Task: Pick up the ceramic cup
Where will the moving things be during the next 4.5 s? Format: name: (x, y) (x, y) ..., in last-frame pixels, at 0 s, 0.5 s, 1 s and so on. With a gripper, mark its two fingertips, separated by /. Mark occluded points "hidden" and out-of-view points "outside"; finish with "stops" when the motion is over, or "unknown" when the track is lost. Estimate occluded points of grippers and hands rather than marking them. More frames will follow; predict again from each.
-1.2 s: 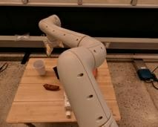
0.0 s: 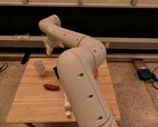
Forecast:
robot's right gripper: (62, 49)/(49, 56) (62, 49)/(49, 56) (62, 49)/(49, 56) (62, 49)/(49, 56) (60, 49)/(47, 57) (50, 52)/(38, 61) (51, 57)/(39, 65) (50, 60)/(39, 68) (47, 63)/(41, 67) (44, 63)/(44, 63)

